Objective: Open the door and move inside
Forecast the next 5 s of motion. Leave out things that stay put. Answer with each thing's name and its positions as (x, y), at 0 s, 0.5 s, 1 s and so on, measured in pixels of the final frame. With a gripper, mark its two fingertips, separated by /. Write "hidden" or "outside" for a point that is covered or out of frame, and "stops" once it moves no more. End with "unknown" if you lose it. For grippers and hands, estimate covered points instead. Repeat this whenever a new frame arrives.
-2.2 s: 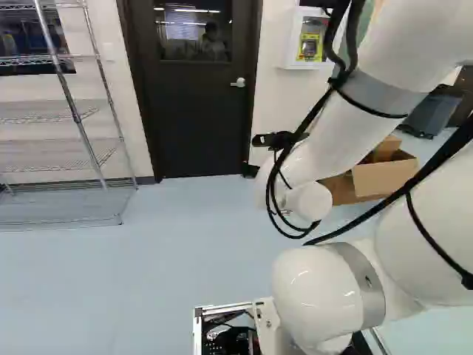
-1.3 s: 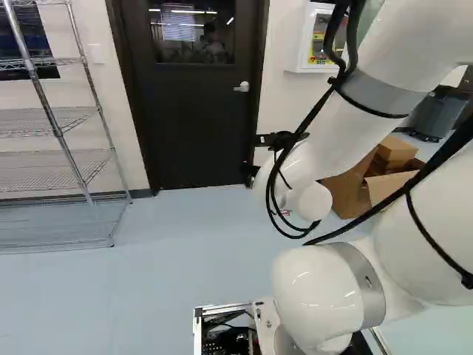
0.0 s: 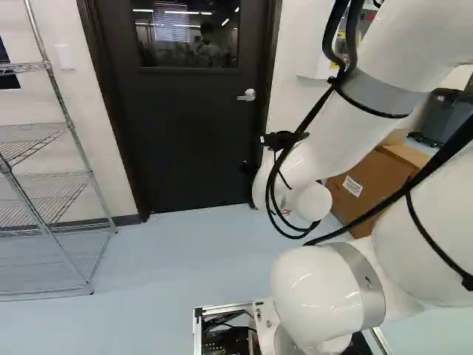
dark door with window: (188, 99) (190, 103) (193, 108) (194, 113) stops
robot's right gripper: (245, 161)/(277, 159) (245, 161)/(277, 159) (245, 161)/(277, 159) (245, 161)/(277, 159) (245, 161)/(277, 159) (244, 152)/(275, 151) (241, 139)/(272, 138) (239, 128)/(270, 128) (238, 117)/(269, 116) (236, 105)/(267, 105) (235, 96)/(264, 96)

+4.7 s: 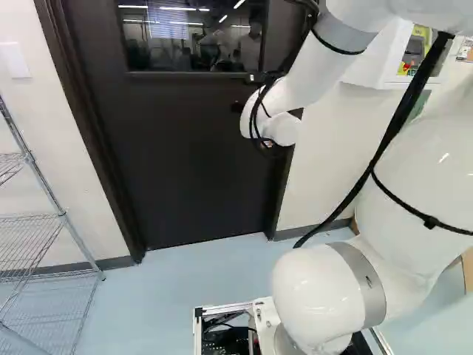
robot's right gripper: (236, 101)/(266, 101) (234, 96)/(263, 96) (233, 99)/(262, 99) (233, 107)/(261, 107) (233, 115)/(260, 114) (232, 122)/(259, 122) (232, 129)/(258, 128) (235, 127)/(263, 126) (237, 120)/(266, 120) (238, 112)/(267, 112) (238, 103)/(268, 103)

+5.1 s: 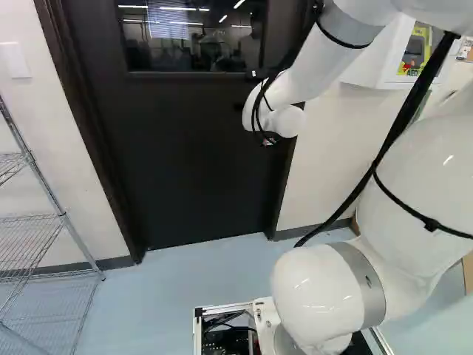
robot's right gripper: (239, 102)/(268, 102) (242, 94)/(272, 95) (245, 98)/(274, 98) (245, 106)/(272, 106) (244, 113)/(271, 114) (243, 121)/(270, 121) (243, 125)/(269, 125) (244, 121)/(269, 123) (242, 118)/(266, 120) (236, 117)/(259, 118) (228, 119)/(249, 118)

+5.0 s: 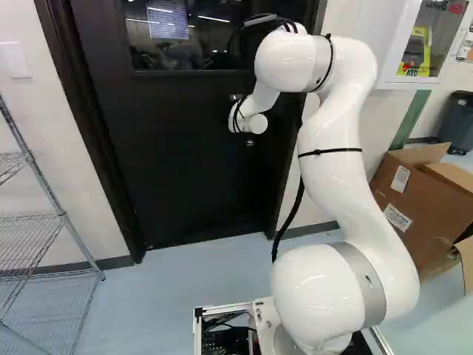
dark door with window: (188, 111) (186, 110) (184, 109) (184, 109) (184, 109) (181, 108) (178, 107) stops
robot's right gripper: (228, 119)/(249, 118) (225, 117)/(246, 116) (228, 119)/(250, 118) (219, 123)/(241, 120) (208, 127)/(229, 121) (203, 125)/(223, 119) (202, 125)/(222, 119) (205, 128)/(226, 122) (209, 131)/(230, 124) (213, 134)/(235, 128) (219, 136)/(242, 132)

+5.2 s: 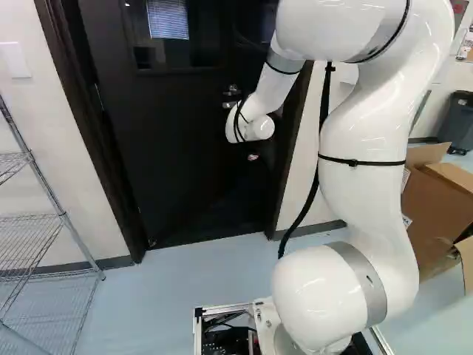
dark door with window: (175, 106) (175, 106) (175, 106) (175, 106) (175, 106) (175, 106) (176, 108) (178, 110) (180, 112) (183, 116) (188, 120)
robot's right gripper: (221, 136)/(245, 132) (225, 134)/(250, 130) (229, 131)/(256, 128) (234, 134)/(262, 131) (238, 137)/(268, 134) stops

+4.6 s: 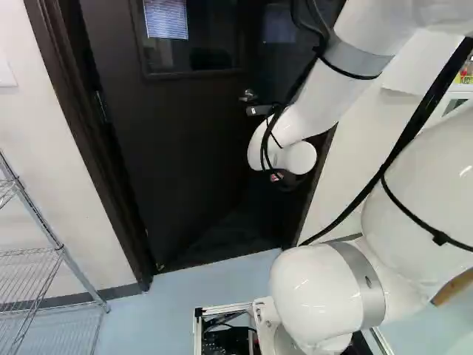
dark door with window: (184, 117) (189, 121) (193, 125) (198, 129) (204, 133) (208, 135) (207, 135) (202, 133) (194, 130) (187, 128) (181, 127)
robot's right gripper: (238, 137)/(268, 134) (238, 137)/(268, 134) (238, 137)/(268, 134) (238, 137)/(268, 134) (238, 137)/(268, 134) (237, 137)/(267, 134) (235, 136)/(264, 132) (226, 133)/(254, 129) (218, 130)/(245, 126) (210, 127)/(236, 123) (202, 125)/(227, 121)

